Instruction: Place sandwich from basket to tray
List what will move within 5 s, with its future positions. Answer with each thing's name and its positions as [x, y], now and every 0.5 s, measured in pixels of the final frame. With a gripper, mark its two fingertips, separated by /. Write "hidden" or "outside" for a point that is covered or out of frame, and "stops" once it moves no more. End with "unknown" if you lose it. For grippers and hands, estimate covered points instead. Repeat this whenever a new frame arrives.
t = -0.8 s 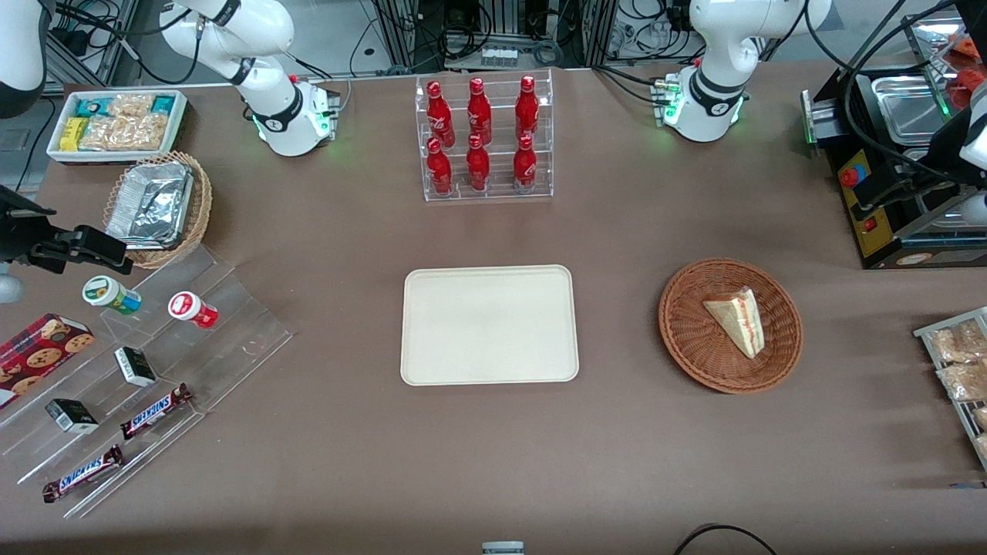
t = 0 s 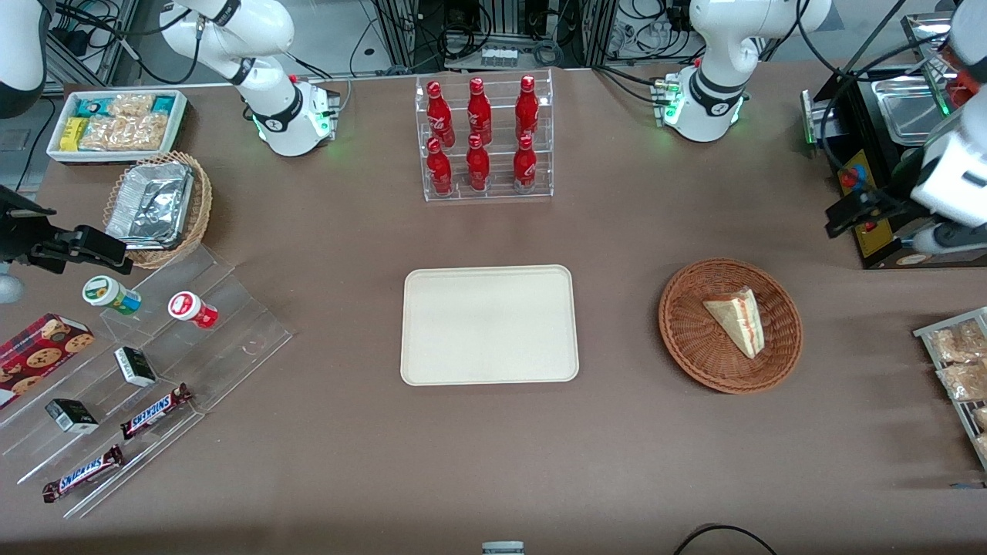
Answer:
triangular wrapped sandwich: [739, 321] [739, 321] [739, 321] [739, 321] [739, 321] [739, 321] [726, 323] [695, 325] [628, 324] [582, 330] [538, 336]
gripper: [830, 233]/[891, 223] [789, 275]/[836, 257] [762, 301]/[798, 278] [742, 320]/[774, 295] [727, 317]/[759, 294] [728, 309]/[744, 298] [733, 308]/[742, 302] [692, 303]/[699, 300] [618, 297]/[626, 296] [549, 310]/[556, 310] [538, 315]/[545, 315]

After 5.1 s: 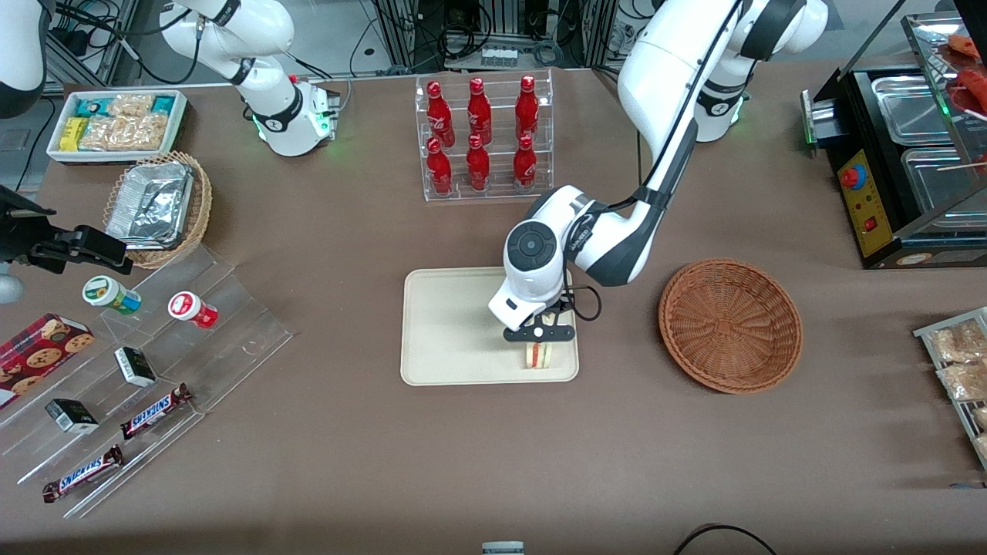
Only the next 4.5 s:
gripper: [538, 315]/[545, 315] [533, 311]/[540, 311] [522, 313]/[546, 312] [508, 320]/[551, 319] [562, 352]/[609, 352] [642, 359]/[694, 361] [702, 344]/[757, 343] [764, 305]/[823, 300] [808, 263]/[871, 256] unknown

